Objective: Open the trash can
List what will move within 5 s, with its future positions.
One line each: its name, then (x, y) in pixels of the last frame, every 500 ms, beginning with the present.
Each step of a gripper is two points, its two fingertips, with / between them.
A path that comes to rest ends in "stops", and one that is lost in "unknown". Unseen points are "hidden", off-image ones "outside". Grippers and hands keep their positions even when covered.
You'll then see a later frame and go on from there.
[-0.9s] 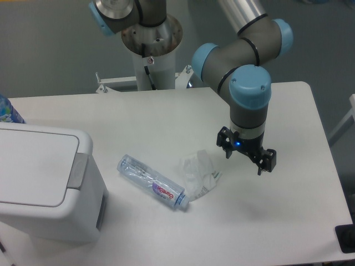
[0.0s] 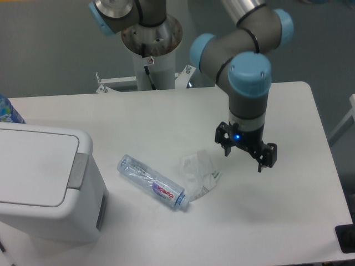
gripper: (261, 169)/(231, 154) (244, 158)/(206, 145) (214, 165)/(172, 151) (175, 170)/(130, 156) (135, 178)/(92, 162) (125, 189)/(82, 175) (126, 190)/(85, 176) (127, 189)/(86, 176) (127, 192)/(85, 178) (177, 194)/(135, 183) (237, 194)/(199, 182)

